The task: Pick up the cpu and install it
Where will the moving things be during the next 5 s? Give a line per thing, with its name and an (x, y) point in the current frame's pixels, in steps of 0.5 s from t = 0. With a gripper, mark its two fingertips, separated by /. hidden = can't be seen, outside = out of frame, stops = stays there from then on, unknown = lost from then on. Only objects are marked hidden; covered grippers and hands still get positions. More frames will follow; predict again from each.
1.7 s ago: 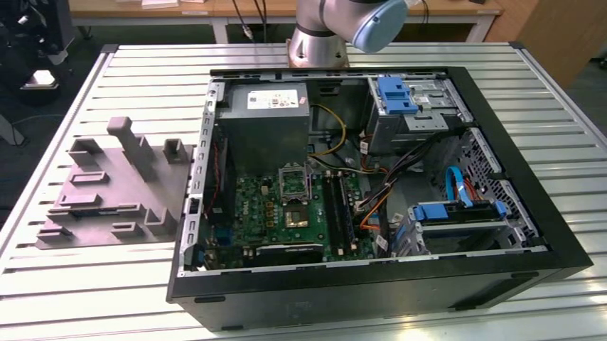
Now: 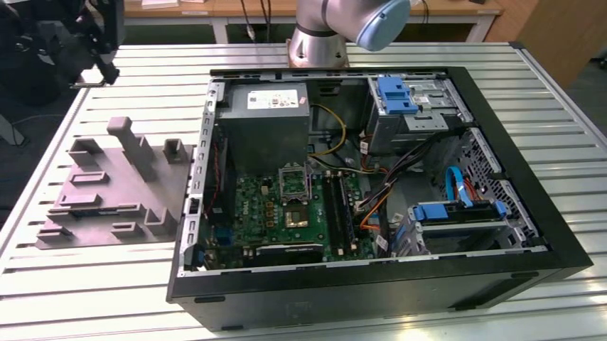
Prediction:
silver square CPU chip: (89, 79) (110, 78) (131, 77) (150, 76) (170, 76) (190, 75) (209, 75) (229, 75) (248, 75) (260, 78) (261, 86)
gripper: (113, 84)/(80, 85) (132, 84)/(100, 85) (152, 83)/(120, 84) (172, 82)/(140, 83) (191, 82)/(159, 83) (210, 81)/(179, 82) (229, 81)/(198, 82) (248, 80)/(217, 81) (266, 80)/(236, 81) (279, 80)/(248, 81) (279, 90)/(248, 90)

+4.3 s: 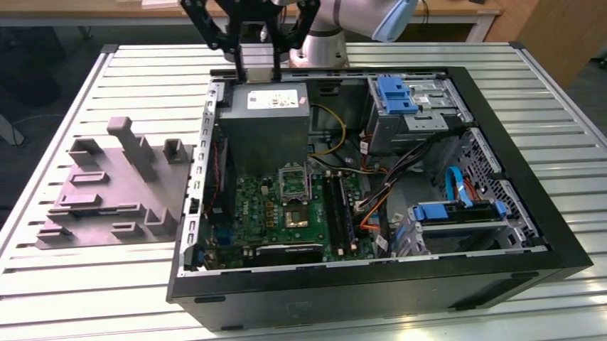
silver square CPU chip: (259, 75) (261, 83) (265, 91) (278, 96) (288, 98) (295, 99) stops
gripper: (277, 80)/(246, 80) (279, 84)/(248, 85) (280, 97)/(248, 98) (295, 100)/(264, 101) (311, 102)/(280, 103) stops

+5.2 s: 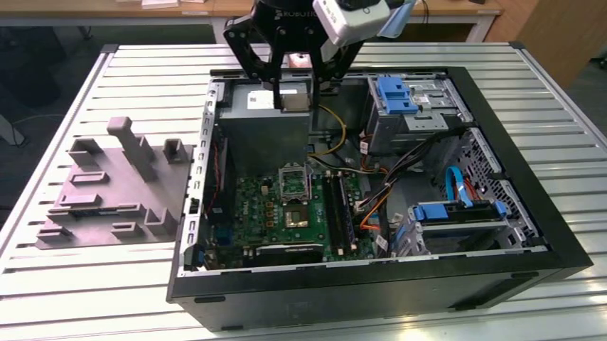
silver square CPU chip: (296, 102) (295, 105) (295, 108) (295, 108) (295, 111) (295, 117) (295, 122) (296, 128) (296, 133) (295, 137) (294, 142)
gripper: (313, 106)/(282, 107) (312, 109)/(281, 110) (313, 112)/(281, 113) (313, 112)/(281, 113) (313, 113)/(281, 114) (313, 122)/(282, 123) (313, 127)/(282, 129) (313, 132)/(283, 134) (312, 137)/(283, 139) (311, 142)/(283, 144) (311, 146)/(283, 149)

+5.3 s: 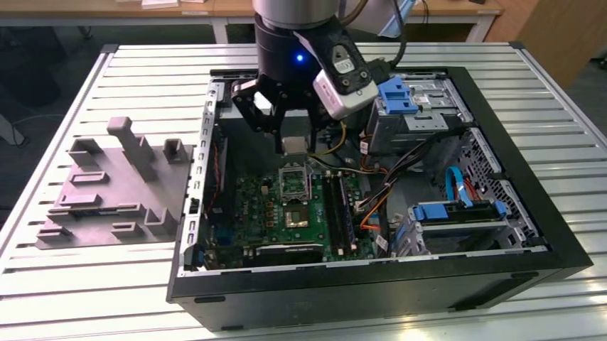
silver square CPU chip: (294, 145) (294, 149) (293, 154) (293, 155) (293, 157) (293, 161) (294, 165) (294, 169) (294, 171) stops
gripper: (311, 149)/(283, 151) (310, 153)/(283, 156) (309, 157)/(282, 159) (309, 160)/(282, 162) (309, 160)/(282, 163) (308, 165)/(282, 167) (309, 170)/(283, 172) (309, 174)/(283, 175) (310, 175)/(284, 176) stops

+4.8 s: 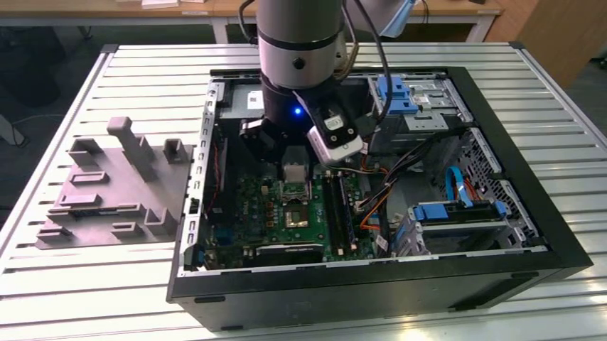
silver square CPU chip: (295, 173) (295, 177) (296, 181) (296, 185) (296, 188) (296, 191) (296, 193) (296, 197) (296, 201) (296, 206) (296, 209)
gripper: (310, 177)/(285, 178) (311, 181)/(286, 182) (311, 185)/(287, 187) (311, 189)/(287, 190) (311, 193)/(287, 194) (311, 197)/(287, 198) (311, 198)/(288, 199) (311, 200)/(288, 201) (311, 204)/(288, 205) (311, 209)/(288, 210) (310, 212)/(288, 213)

